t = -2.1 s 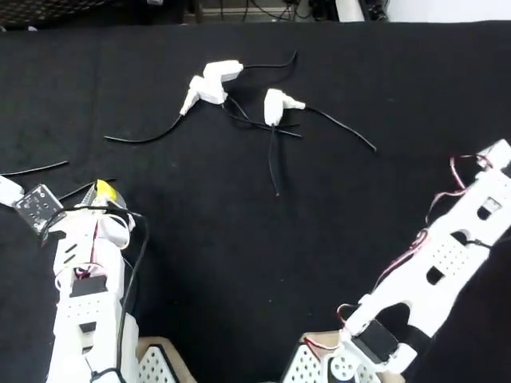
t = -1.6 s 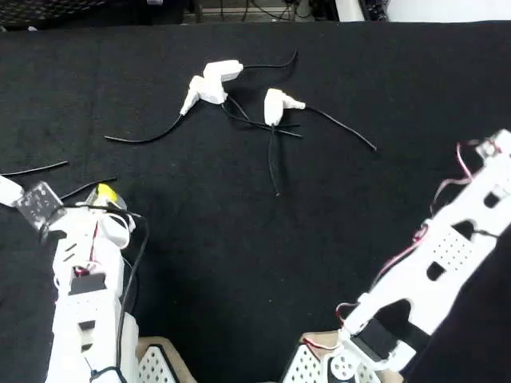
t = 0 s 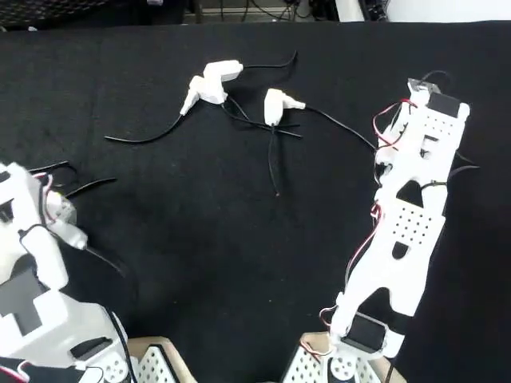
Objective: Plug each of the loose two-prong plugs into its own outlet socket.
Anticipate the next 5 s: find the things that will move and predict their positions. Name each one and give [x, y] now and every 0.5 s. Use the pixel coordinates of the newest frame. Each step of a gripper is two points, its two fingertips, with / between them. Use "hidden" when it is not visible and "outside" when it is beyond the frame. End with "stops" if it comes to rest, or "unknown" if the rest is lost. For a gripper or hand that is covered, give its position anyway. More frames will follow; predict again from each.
white outlet socket with black cord: [68, 232] [142, 218] [217, 214] [218, 213] [218, 213] [219, 212] [219, 212] [215, 210] [206, 206] [202, 204] [197, 204]
left gripper: [51, 222]/[64, 215] [128, 219]/[149, 212] [206, 211]/[229, 209] [199, 217]/[234, 201] [194, 210]/[217, 197] [195, 202]/[203, 195] [213, 207]/[221, 201] [216, 207]/[224, 203] [196, 201]/[203, 196] [213, 206]/[220, 202] [200, 206]/[207, 201]
right gripper: [391, 161]/[404, 160] [393, 163]/[406, 161] [431, 184]/[443, 182] [437, 186]/[449, 185] [436, 186]/[448, 184] stops

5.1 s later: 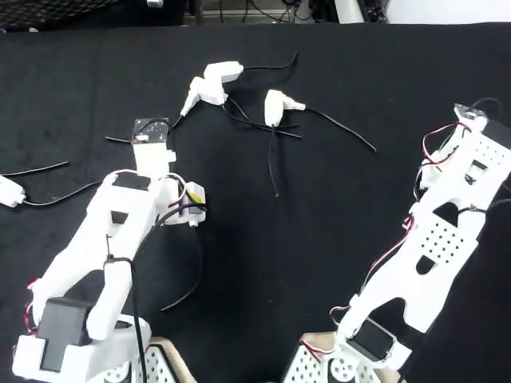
white outlet socket with black cord: [196, 203] [180, 204] stops
white two-prong plug with black cord: hidden hidden hidden hidden [332, 248] [327, 260] [326, 263] [318, 269] [316, 269] stops
left gripper: [195, 205]/[201, 200] [169, 203]/[176, 199] [146, 199]/[152, 194] [130, 196]/[137, 191] stops
right gripper: [433, 185]/[445, 184] [433, 185]/[445, 184] [430, 184]/[442, 182] [345, 191]/[355, 182] [329, 255]/[340, 243] [340, 257]/[353, 241] [323, 268]/[338, 251] [318, 275]/[327, 257] [316, 276]/[325, 259] [315, 277]/[323, 260] [315, 278]/[321, 262]

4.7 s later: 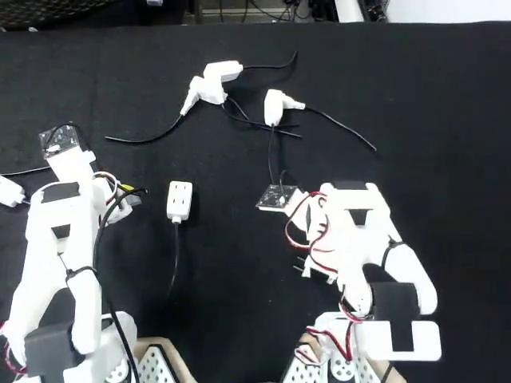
white two-prong plug with black cord: [313, 270] [313, 271] hidden hidden hidden [245, 225] hidden hidden hidden hidden hidden
left gripper: [131, 196]/[137, 191] [131, 196]/[137, 191] [131, 196]/[137, 191] [134, 194]/[140, 189] [174, 190]/[181, 186] [215, 189]/[222, 185] [219, 192]/[226, 187] [225, 190]/[231, 185] [216, 184]/[222, 180] [162, 176]/[169, 173] [102, 188]/[107, 185]
right gripper: [315, 278]/[322, 261] [315, 278]/[321, 263] [306, 270]/[314, 256] [304, 246]/[312, 233] [273, 232]/[283, 220] [240, 229]/[250, 217] [231, 220]/[241, 208] [227, 208]/[238, 198] [235, 203]/[245, 192] [220, 196]/[231, 187] [188, 181]/[200, 173]

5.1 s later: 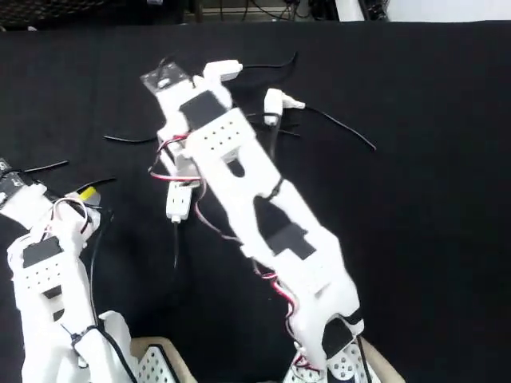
white two-prong plug with black cord: hidden hidden hidden hidden hidden hidden [233, 210] [254, 253] [258, 259] stops
left gripper: [89, 191]/[95, 188] [90, 190]/[96, 187] [91, 190]/[97, 187] [92, 190]/[97, 187] [95, 189]/[100, 186] [102, 189]/[107, 185] [109, 188]/[114, 184] [125, 197]/[131, 194] [164, 213]/[171, 210] [223, 247]/[231, 244] [247, 287]/[255, 290]
right gripper: [182, 178]/[194, 171] [179, 181]/[192, 174] [177, 183]/[189, 177] [174, 188]/[187, 182] [181, 195]/[194, 189] [203, 205]/[216, 197] [225, 215]/[238, 206] [255, 243]/[275, 236] [296, 217]/[310, 212] [327, 218]/[339, 215] [343, 217]/[354, 215]

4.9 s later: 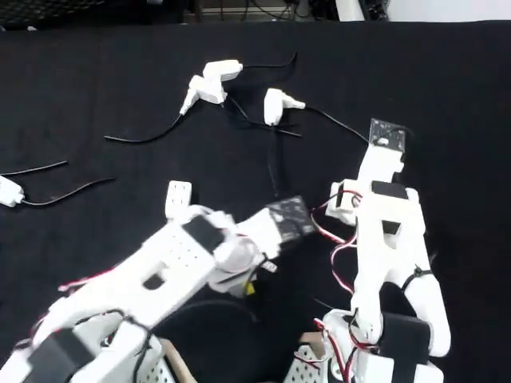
white two-prong plug with black cord: [258, 259] [258, 259] [258, 259] hidden hidden hidden hidden [182, 116] [116, 133] [161, 153] [197, 170]
left gripper: [245, 291]/[252, 293] [255, 270]/[266, 278] [260, 252]/[261, 276] [259, 247]/[257, 261] [250, 244]/[250, 257] [238, 207]/[244, 217] [223, 147]/[239, 152] [174, 115]/[195, 113] [114, 136]/[129, 128] [158, 158]/[173, 150] [192, 174]/[207, 167]
right gripper: [342, 217]/[353, 215] [347, 217]/[359, 215] [350, 218]/[361, 216] [350, 218]/[361, 216] [380, 209]/[391, 212] [389, 201]/[399, 205] [383, 193]/[393, 196] [339, 191]/[350, 191] [257, 192]/[267, 186] [251, 172]/[259, 170] [246, 194]/[255, 191]

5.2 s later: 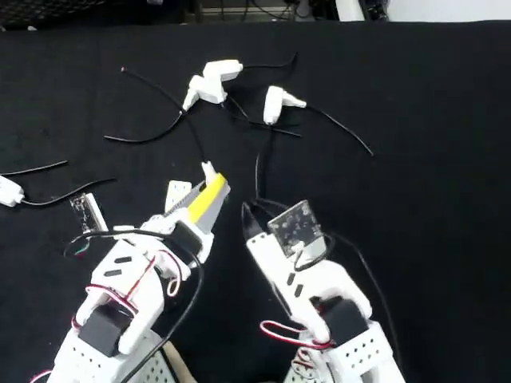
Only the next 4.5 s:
white two-prong plug with black cord: [211, 176] [213, 180] [214, 183] [207, 181] [197, 178] [190, 184] [189, 197] [190, 207] [176, 189] [168, 178]
left gripper: [205, 180]/[221, 174] [206, 184]/[223, 178] [207, 188]/[225, 182] [202, 186]/[218, 179] [195, 183]/[209, 175] [191, 186]/[204, 178] [193, 190]/[206, 183] [197, 193]/[211, 186] [176, 183]/[188, 174] [163, 177]/[173, 167]
right gripper: [244, 203]/[253, 200] [239, 202]/[250, 198] [234, 202]/[247, 197] [225, 200]/[239, 192] [214, 198]/[230, 187] [210, 193]/[224, 183] [213, 189]/[223, 182] [218, 190]/[228, 183] [257, 188]/[267, 182] [280, 198]/[289, 193]

